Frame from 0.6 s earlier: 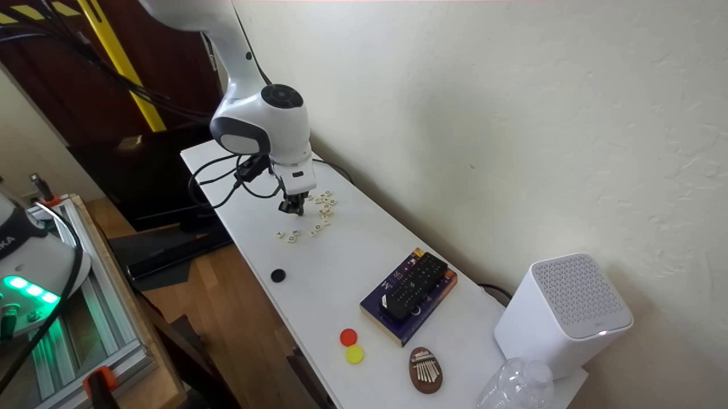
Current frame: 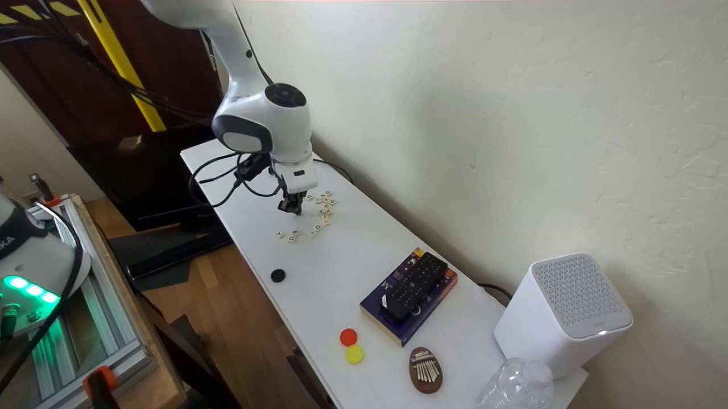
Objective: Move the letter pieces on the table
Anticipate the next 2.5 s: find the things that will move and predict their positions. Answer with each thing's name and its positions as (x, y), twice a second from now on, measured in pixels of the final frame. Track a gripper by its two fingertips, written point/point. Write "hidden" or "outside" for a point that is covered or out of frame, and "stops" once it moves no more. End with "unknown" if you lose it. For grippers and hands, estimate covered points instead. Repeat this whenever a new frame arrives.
gripper: (296, 213)/(296, 213) (299, 214)/(299, 214) (302, 205)/(302, 205) (300, 199)/(300, 199) (295, 197)/(295, 197) (293, 200)/(291, 188)

